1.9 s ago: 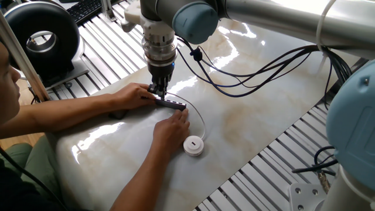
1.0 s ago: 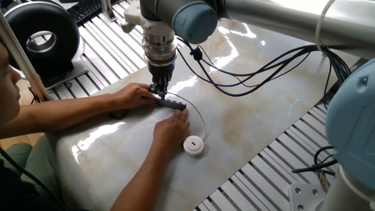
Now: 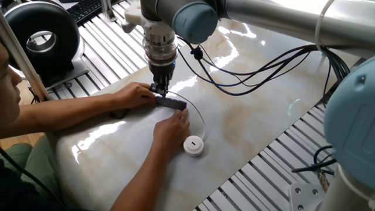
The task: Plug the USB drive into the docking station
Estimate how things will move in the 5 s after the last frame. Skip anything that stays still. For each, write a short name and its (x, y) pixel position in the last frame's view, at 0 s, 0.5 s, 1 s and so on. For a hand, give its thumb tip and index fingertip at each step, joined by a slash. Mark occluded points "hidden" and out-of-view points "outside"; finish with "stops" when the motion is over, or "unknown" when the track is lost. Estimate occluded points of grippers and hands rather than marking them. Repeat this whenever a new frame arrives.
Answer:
hand on the right: (176, 110)/(181, 110) (177, 112)/(185, 107) (178, 110)/(188, 104) (178, 108)/(188, 104) (178, 108)/(188, 103) (178, 109)/(188, 103) (178, 109)/(188, 103) (179, 109)/(188, 103) (179, 109)/(188, 103) (179, 109)/(188, 103) (176, 109)/(186, 105)

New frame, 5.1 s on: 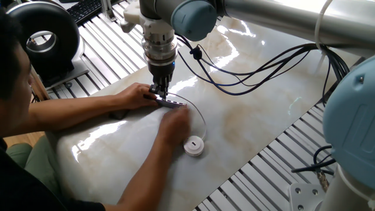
hand on the right: (175, 109)/(185, 105) (147, 109)/(154, 104) (168, 109)/(180, 105) (174, 108)/(185, 104) stops

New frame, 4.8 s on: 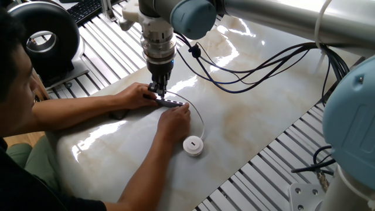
hand on the right: (176, 108)/(187, 103) (176, 108)/(187, 103) (176, 108)/(187, 103) (176, 108)/(187, 103) (176, 108)/(187, 103) (176, 108)/(187, 103) (176, 108)/(187, 103) (176, 108)/(187, 103) (177, 107)/(187, 103) (175, 106)/(182, 99) (174, 105)/(180, 98)

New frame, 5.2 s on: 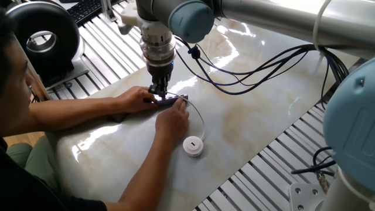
white round device with USB cable: (193, 142) (193, 142) (193, 142) (193, 142) (193, 139) (192, 137) (192, 134) stops

